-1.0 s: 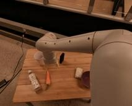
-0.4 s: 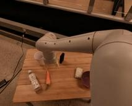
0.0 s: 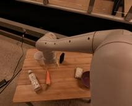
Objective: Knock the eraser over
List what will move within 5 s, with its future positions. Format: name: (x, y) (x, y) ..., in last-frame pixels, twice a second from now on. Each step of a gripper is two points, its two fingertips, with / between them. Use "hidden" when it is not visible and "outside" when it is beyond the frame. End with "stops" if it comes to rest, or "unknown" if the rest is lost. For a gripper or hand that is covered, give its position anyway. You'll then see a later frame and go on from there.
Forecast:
robot's right gripper: (46, 70)/(59, 68) (46, 70)/(59, 68) (46, 70)/(59, 68) (46, 70)/(59, 68) (46, 70)/(59, 68) (47, 69)/(60, 68) (56, 65)/(68, 66) (62, 62)/(73, 64) (65, 60)/(76, 62) (65, 59)/(76, 60) (62, 57)/(72, 58)

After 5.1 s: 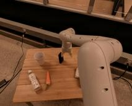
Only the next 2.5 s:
black eraser: (61, 58) (56, 58) stops
robot's right gripper: (61, 57)/(71, 57) (56, 54)/(66, 54) (54, 53)/(64, 53) stops

